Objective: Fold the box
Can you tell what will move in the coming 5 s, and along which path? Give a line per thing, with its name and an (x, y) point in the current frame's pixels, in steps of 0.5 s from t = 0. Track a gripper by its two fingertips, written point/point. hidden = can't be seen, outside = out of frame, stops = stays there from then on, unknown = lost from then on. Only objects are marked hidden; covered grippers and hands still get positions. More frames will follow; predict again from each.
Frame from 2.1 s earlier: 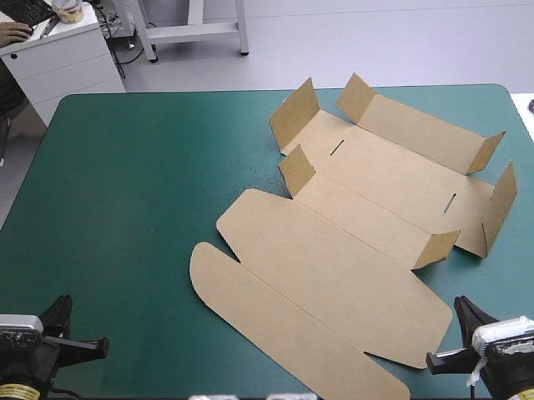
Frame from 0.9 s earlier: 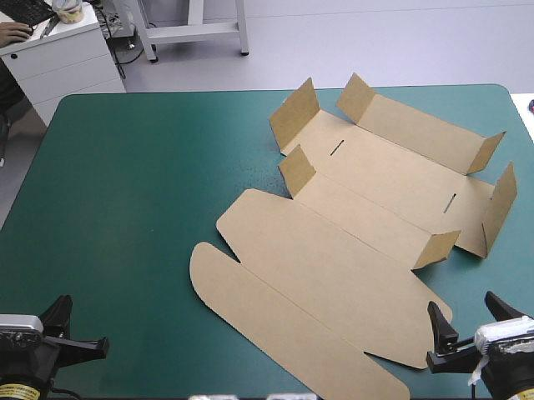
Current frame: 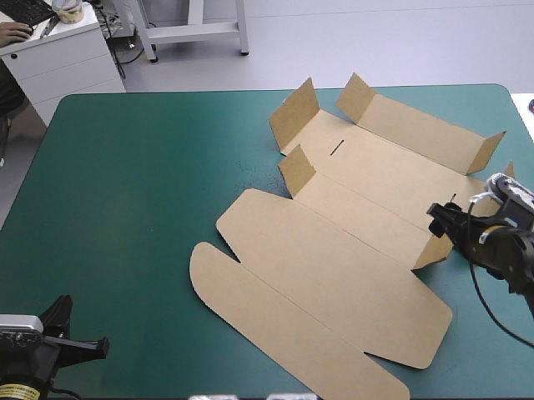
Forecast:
brown cardboard box: (350, 235) (351, 235) (349, 238) (338, 245) (311, 251) (292, 269) (290, 275) stops
left gripper: (63, 297)/(69, 297) (63, 297)/(69, 297) (63, 297)/(69, 297) (63, 297)/(69, 297) (63, 297)/(69, 297) (63, 297)/(69, 297) (63, 297)/(69, 297) (61, 297)/(70, 297) (55, 296)/(76, 296) (57, 285)/(87, 287) (59, 274)/(99, 278)
right gripper: (434, 227)/(471, 222) (423, 245)/(452, 255) (433, 241)/(438, 243) (415, 216)/(421, 217) (357, 191)/(362, 191) (309, 187)/(312, 184) (284, 197)/(286, 192) (289, 183)/(302, 174) (323, 136)/(348, 131) (344, 175)/(376, 168) (366, 214)/(404, 205)

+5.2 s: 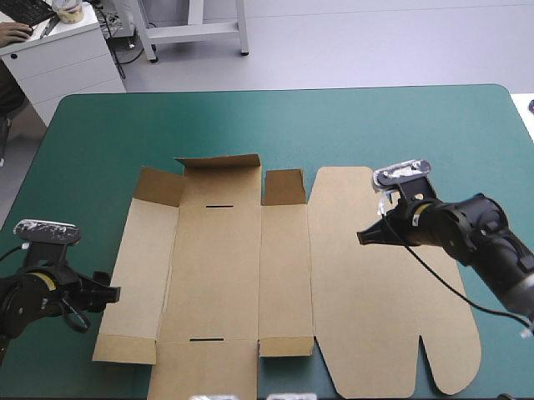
brown cardboard box: (290, 275) (290, 275) (292, 275) (294, 274) (293, 274) (286, 271) (269, 259) (258, 246) (264, 242) (280, 253) (284, 260)
left gripper: (60, 270)/(103, 274) (98, 286)/(116, 274) (115, 296)/(138, 288) (131, 304)/(154, 299) (137, 305)/(151, 300) (135, 291)/(141, 289) (130, 230)/(136, 230) (149, 182)/(154, 184) (189, 157)/(193, 160) (218, 152)/(220, 157) (225, 164)/(226, 169)
right gripper: (374, 228)/(415, 219) (419, 267)/(466, 266) (424, 278)/(471, 275) (428, 285)/(476, 282) (428, 284)/(476, 282) (428, 287)/(476, 284) (430, 297)/(480, 293) (431, 303)/(481, 298) stops

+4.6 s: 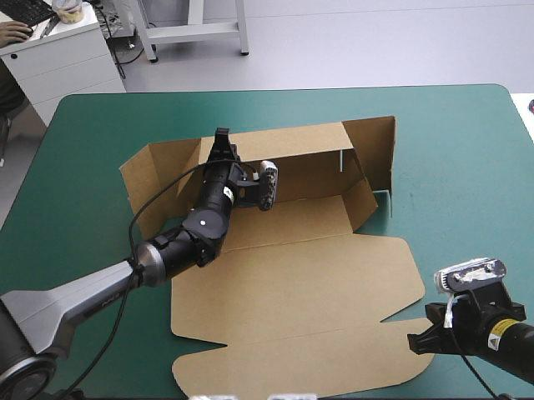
brown cardboard box: (283, 257) (285, 261) (285, 261) (291, 264) (298, 267) (299, 267) (299, 267) (299, 267) (298, 266) (296, 264) (294, 263)
left gripper: (224, 155)/(225, 160) (225, 166)/(226, 171) (226, 167)/(227, 172) (234, 169)/(235, 174) (242, 172)/(243, 177) (244, 173)/(244, 177) (243, 172)/(244, 177) (243, 170)/(244, 175) (241, 168)/(242, 173) (240, 162)/(241, 167) (239, 161)/(240, 166)
right gripper: (427, 305)/(478, 300) (426, 301)/(477, 297) (411, 294)/(462, 288) (416, 233)/(450, 224) (421, 171)/(438, 160) (418, 133)/(449, 133) (414, 122)/(455, 130) (408, 140)/(449, 149) (404, 142)/(444, 152) stops

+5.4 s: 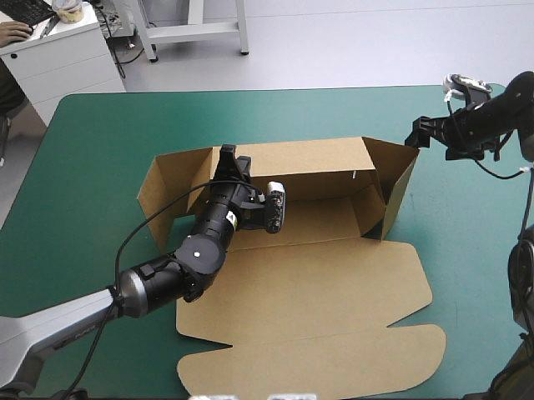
brown cardboard box: (294, 263) (292, 264) (290, 264) (289, 263) (288, 263) (285, 262) (284, 265) (287, 259) (291, 247) (294, 238) (292, 242)
left gripper: (239, 161)/(239, 166) (238, 161)/(239, 166) (238, 161)/(239, 166) (237, 160)/(238, 165) (237, 160)/(238, 165) (234, 159)/(235, 164) (234, 157)/(235, 169) (241, 168)/(241, 186) (251, 186)/(250, 208) (240, 196)/(240, 220) (166, 181)/(169, 201)
right gripper: (406, 146)/(446, 157) (390, 177)/(407, 185) (374, 197)/(382, 201) (357, 199)/(378, 197) (341, 201)/(375, 193) (346, 193)/(371, 187) (352, 188)/(363, 186) (352, 183)/(359, 181) (354, 174)/(361, 172) (354, 167)/(361, 165) (354, 168)/(360, 166)

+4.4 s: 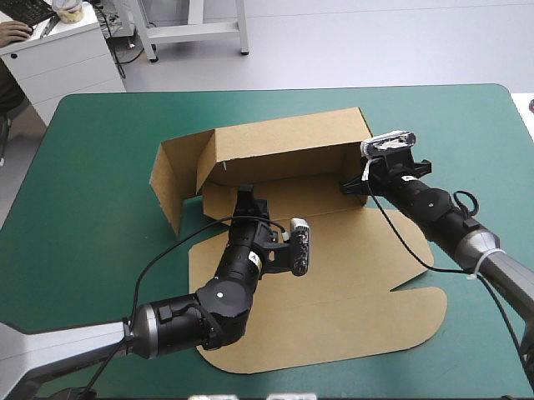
brown cardboard box: (295, 238) (293, 241) (291, 244) (294, 252) (300, 262) (306, 272) stops
left gripper: (258, 200)/(256, 224) (183, 185)/(186, 205) (109, 170)/(116, 187) (79, 166)/(87, 181) (81, 170)/(88, 185) (83, 174)/(88, 189) (82, 174)/(88, 189) (82, 174)/(87, 189) (82, 174)/(87, 189) (82, 173)/(87, 188) (90, 173)/(94, 187)
right gripper: (355, 167)/(361, 165) (354, 168)/(361, 166) (353, 169)/(360, 167) (356, 171)/(362, 170) (360, 174)/(367, 173) (364, 177)/(371, 177) (365, 170)/(386, 168) (365, 162)/(401, 160) (363, 171)/(409, 170) (361, 193)/(410, 195) (347, 204)/(394, 205)

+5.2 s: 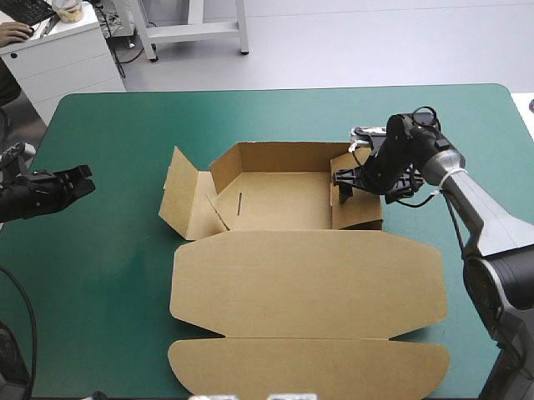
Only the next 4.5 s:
brown cardboard box: (304, 273) (299, 276) (302, 258) (309, 232) (304, 223) (298, 216) (296, 209) (306, 205) (316, 204) (323, 204)
left gripper: (91, 173)/(95, 187) (91, 172)/(95, 187) (89, 172)/(93, 186) (91, 173)/(96, 187) (114, 175)/(118, 186) (140, 177)/(143, 185) (166, 168)/(167, 174) (190, 153)/(191, 159) (212, 152)/(212, 158) (229, 155)/(229, 162)
right gripper: (341, 202)/(387, 202) (360, 201)/(368, 199) (362, 173)/(369, 172) (386, 140)/(392, 139) (381, 131)/(388, 129) (372, 126)/(379, 124) (372, 121)/(379, 119) (380, 119)/(387, 118) (385, 119)/(392, 118) (387, 120)/(394, 118)

